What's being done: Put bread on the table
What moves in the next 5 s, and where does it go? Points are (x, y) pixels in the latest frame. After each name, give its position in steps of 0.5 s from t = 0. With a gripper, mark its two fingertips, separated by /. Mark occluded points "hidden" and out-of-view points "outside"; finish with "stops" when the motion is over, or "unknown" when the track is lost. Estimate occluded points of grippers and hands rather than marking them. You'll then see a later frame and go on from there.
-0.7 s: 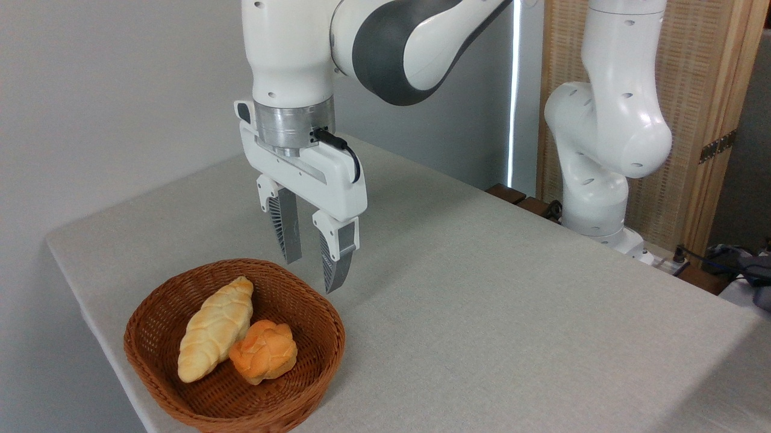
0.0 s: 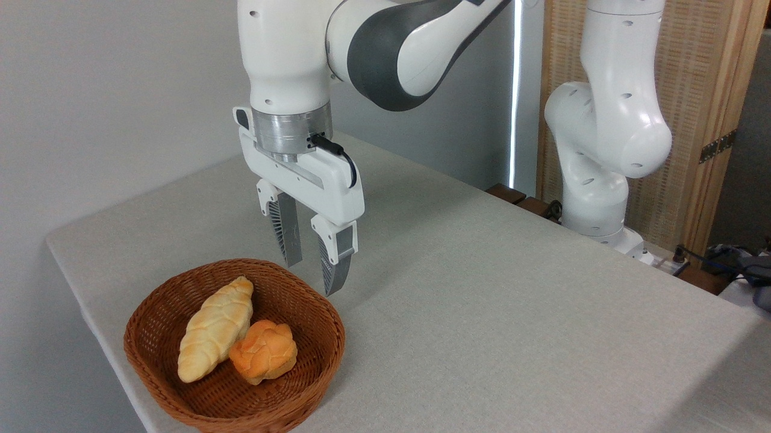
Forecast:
robot gripper: (294, 263)/(331, 293) (294, 263)/(331, 293) (294, 263)/(331, 293) (293, 263)/(330, 293) (293, 263)/(330, 292) (291, 262)/(329, 292) (288, 261)/(327, 291) (261, 275)/(299, 308) (247, 303)/(284, 336) (250, 317)/(282, 347) (256, 328)/(283, 354)

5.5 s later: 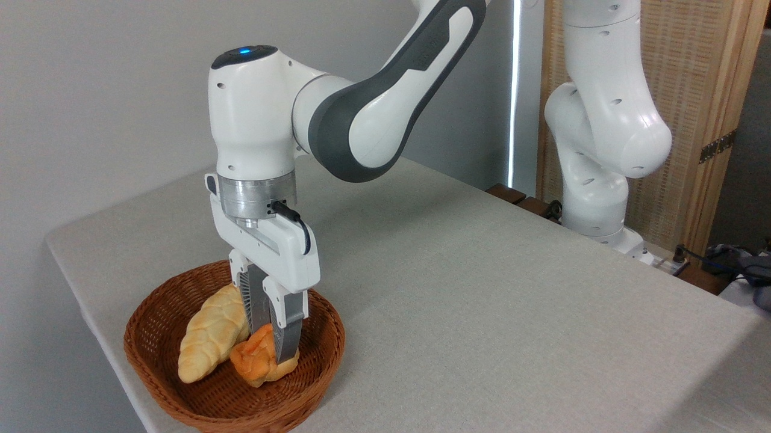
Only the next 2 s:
round orange bread roll: (264, 355) (253, 342) (277, 316) (339, 285) (351, 304)
robot gripper: (261, 338)/(283, 361) (251, 323)/(273, 345) (273, 297)/(295, 318) (335, 263)/(358, 281) (358, 260)/(379, 278)

